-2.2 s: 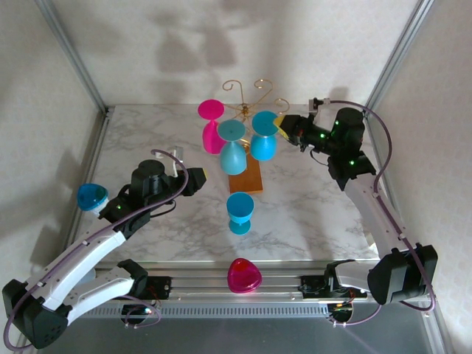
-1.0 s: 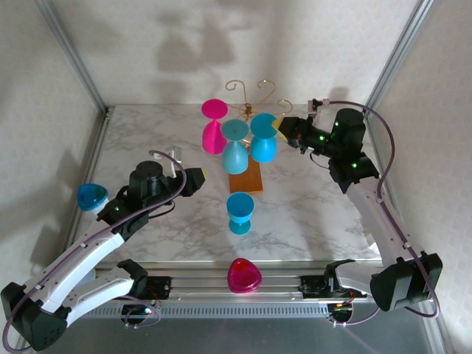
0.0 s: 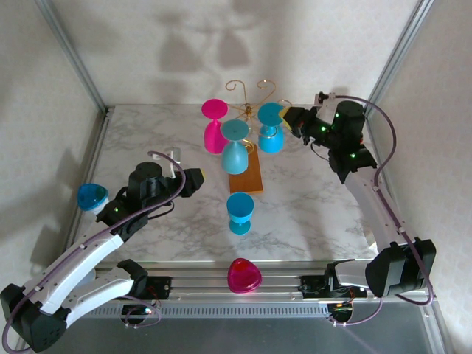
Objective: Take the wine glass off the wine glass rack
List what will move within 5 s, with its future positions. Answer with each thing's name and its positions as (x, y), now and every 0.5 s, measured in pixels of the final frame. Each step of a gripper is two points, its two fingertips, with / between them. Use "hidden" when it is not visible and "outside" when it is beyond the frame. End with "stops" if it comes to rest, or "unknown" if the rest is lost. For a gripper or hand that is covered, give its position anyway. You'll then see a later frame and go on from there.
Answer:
blue plastic wine glass: (271, 128) (279, 129) (285, 145) (287, 163) (274, 183) (247, 193) (216, 193) (196, 194) (191, 201) (191, 206) (197, 201)
robot's left gripper: (195, 172)/(202, 171) (195, 173)/(203, 172) (195, 173)/(202, 172) (189, 183)/(198, 181) (180, 188)/(189, 185) (169, 193)/(179, 190) (161, 200)/(172, 196) (151, 212)/(163, 206) (149, 214)/(162, 207) (154, 213)/(166, 206) (164, 213)/(175, 206)
robot's right gripper: (280, 114)/(280, 114) (289, 116)/(289, 116) (295, 129)/(295, 129) (300, 152)/(300, 152) (285, 176)/(285, 176) (250, 189)/(250, 189) (213, 189)/(213, 189) (195, 188)/(195, 188) (185, 203)/(185, 203) (187, 212)/(187, 212) (189, 217)/(189, 217)

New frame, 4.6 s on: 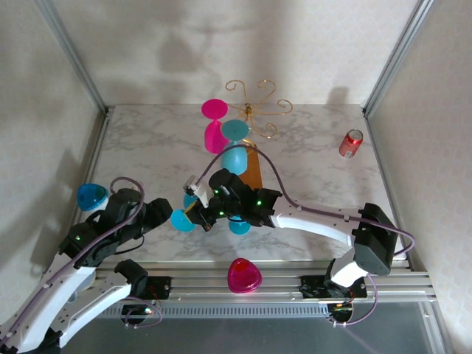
blue plastic wine glass: (191, 206) (198, 199) (195, 198) (195, 197) (195, 195) (196, 194) (197, 193) (198, 192) (199, 192) stops
robot's left gripper: (157, 213)/(168, 206) (165, 214)/(176, 207) (168, 218)/(178, 211) (169, 221)/(179, 213) (173, 222)/(183, 214) (175, 223)/(184, 215) (177, 223)/(184, 215) (179, 220)/(185, 213) (181, 219)/(185, 214) stops
robot's right gripper: (185, 214)/(185, 214) (189, 217)/(189, 217) (185, 221)/(185, 221) stops

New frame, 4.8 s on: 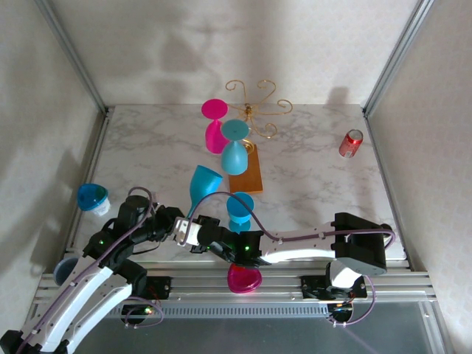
blue plastic wine glass: (202, 191) (204, 193) (206, 196) (206, 197) (204, 196) (203, 196) (202, 196) (203, 195) (207, 194) (211, 194) (243, 190)
robot's left gripper: (182, 217)/(184, 215) (183, 215)/(183, 214) (182, 216)/(182, 216) (181, 216)/(181, 216) (183, 213)/(184, 213) (183, 210)/(183, 210) (183, 210)/(183, 210) (182, 211)/(182, 210) (175, 209)/(178, 205) (166, 203)/(171, 198) (168, 200)/(174, 195)
robot's right gripper: (184, 224)/(184, 224) (184, 225)/(184, 223) (180, 224)/(182, 218) (171, 221)/(175, 214) (188, 201)/(197, 190) (200, 196)/(212, 185) (193, 199)/(203, 190) (193, 198)/(195, 196) (194, 197)/(195, 197) (202, 195)/(202, 195) (243, 190)/(243, 190)

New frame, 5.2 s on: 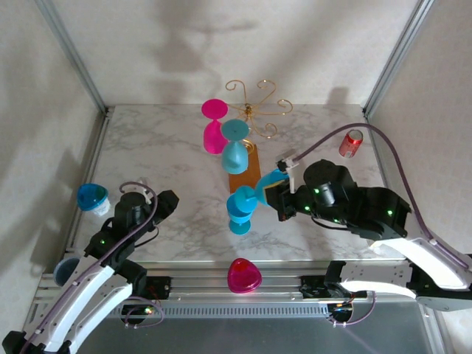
blue plastic wine glass: (266, 189) (294, 190) (281, 204) (271, 211) (271, 212) stops
robot's left gripper: (169, 198)/(175, 194) (171, 197)/(177, 192) (171, 197)/(177, 192) (171, 197)/(177, 192) (171, 198)/(177, 193) (170, 198)/(177, 193) (170, 198)/(176, 193) (170, 198)/(176, 193) (170, 198)/(177, 193) (173, 187)/(180, 182) (177, 164)/(185, 159)
robot's right gripper: (264, 190)/(264, 190) (287, 189)/(287, 189) (272, 204)/(272, 204) (263, 208)/(263, 208) (263, 210)/(263, 210) (261, 210)/(262, 210) (257, 211)/(265, 209) (258, 207)/(267, 205) (260, 197)/(270, 195) (253, 172)/(268, 171) (243, 144)/(257, 146)

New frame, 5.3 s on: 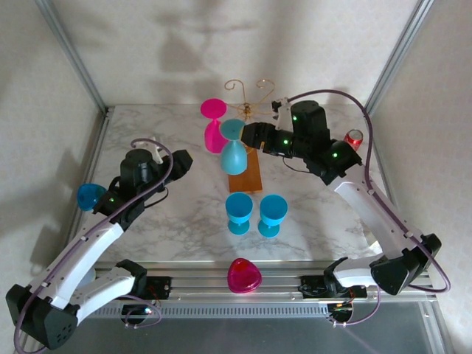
robot's right gripper: (241, 134)/(252, 139) (239, 130)/(249, 135) (241, 131)/(250, 136) (242, 125)/(251, 130) (235, 112)/(246, 115) (237, 116)/(249, 119) (235, 118)/(248, 121) (234, 118)/(246, 121) stops

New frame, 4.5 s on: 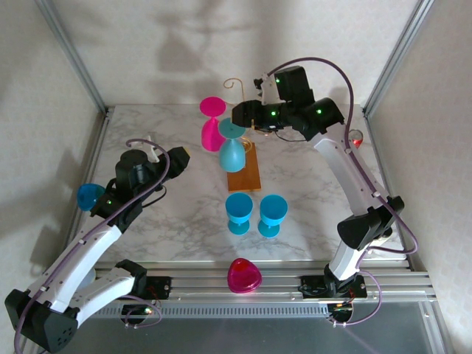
robot's left gripper: (178, 154)/(186, 149) (178, 154)/(186, 150) (176, 154)/(184, 149) (176, 155)/(184, 150) (175, 155)/(183, 150) (175, 154)/(183, 150) (174, 154)/(182, 150) (172, 154)/(180, 149) (170, 154)/(179, 149) stops
robot's right gripper: (232, 119)/(244, 122) (233, 120)/(244, 123) (234, 120)/(244, 123) (237, 120)/(248, 124) (240, 140)/(251, 144) (237, 133)/(246, 139) (235, 130)/(241, 135) (236, 129)/(239, 132) (235, 130)/(239, 134) (235, 129)/(235, 130) (235, 129)/(235, 129)

